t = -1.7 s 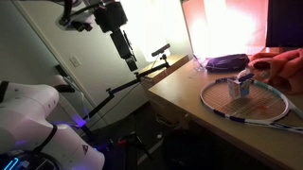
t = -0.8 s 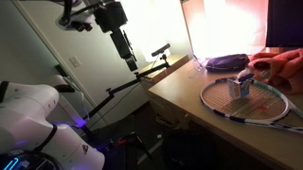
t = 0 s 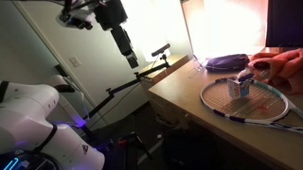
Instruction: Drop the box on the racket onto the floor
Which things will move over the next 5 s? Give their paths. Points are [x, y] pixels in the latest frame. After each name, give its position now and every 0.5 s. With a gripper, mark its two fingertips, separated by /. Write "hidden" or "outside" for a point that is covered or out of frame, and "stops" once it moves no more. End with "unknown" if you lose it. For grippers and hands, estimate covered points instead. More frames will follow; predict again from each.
gripper: [137, 66]/[136, 60] [145, 39]/[141, 43] [158, 15]/[149, 24] [167, 6]/[156, 17] outside/[168, 9] [187, 10]/[172, 20] [187, 9]/[172, 19] [191, 10]/[175, 20] [200, 5]/[182, 16] outside/[196, 9] outside

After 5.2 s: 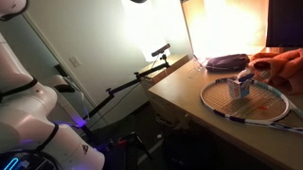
gripper: outside outside/[209, 14] [216, 24]/[195, 34] [237, 6]/[213, 22] [242, 16]/[218, 28] [242, 17]/[218, 29] [241, 40]/[217, 47] [241, 66]/[217, 69] [239, 85]/[216, 85] [242, 94]/[218, 94] [245, 93]/[220, 95]

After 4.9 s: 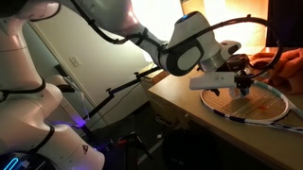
small blue and white box: [240, 86] [240, 86] [240, 86] [240, 86] [239, 86] [238, 85] [234, 83] [228, 81] stops
gripper: [245, 93]/[220, 95] [245, 92]/[220, 96] [249, 97]/[223, 100] [249, 97]/[224, 100] [249, 97]/[224, 100] [242, 93]/[219, 97] [233, 85]/[213, 89] [235, 88]/[215, 91] [239, 85]/[220, 91] [237, 81]/[220, 88] [236, 78]/[218, 87]

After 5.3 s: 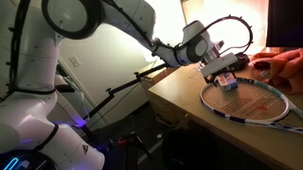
small blue and white box: [227, 81] [227, 81] [229, 80] [232, 79] [236, 78] [252, 79] [267, 79] [262, 75] [245, 73] [250, 83] [237, 143]
tennis racket: [251, 103] [251, 103] [252, 102] [253, 101] [255, 100] [256, 102] stops
gripper: [234, 77]/[217, 86] [235, 78]/[218, 86] [237, 80]/[220, 88] [236, 80]/[227, 84] [235, 81]/[232, 83] [250, 81]/[249, 82] [261, 80]/[261, 81] [250, 78]/[249, 79] [226, 76]/[225, 77] [233, 78]/[231, 83] [236, 73]/[230, 92]

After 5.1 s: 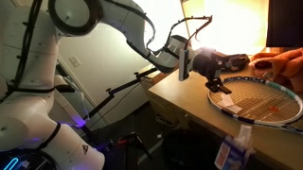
white paper packet: [227, 100] [227, 100] [227, 100] [227, 100] [227, 100] [224, 100] [220, 102] [220, 102] [221, 100] stops
white paper packet: [230, 107] [230, 107] [230, 107] [230, 107] [230, 107] [227, 108] [223, 109] [223, 109] [224, 108] stops
gripper: [236, 73]/[229, 93] [240, 76]/[230, 97] [247, 84]/[234, 99] [248, 88]/[232, 99] [234, 87]/[217, 97] [212, 100]/[197, 108] [207, 104]/[192, 111] [207, 104]/[192, 111] [207, 102]/[192, 109] [204, 77]/[192, 87] [208, 80]/[194, 91]

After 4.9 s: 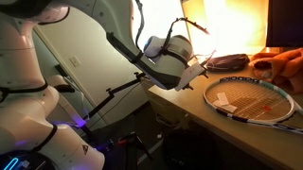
gripper: [205, 77]/[192, 88] [215, 92]/[198, 101] [218, 99]/[201, 106] [218, 97]/[201, 105] [219, 90]/[202, 99] [220, 90]/[203, 99] [223, 90]/[206, 99] [225, 90]/[208, 99] [230, 84]/[212, 94] [231, 84]/[212, 92] [230, 87]/[212, 94]

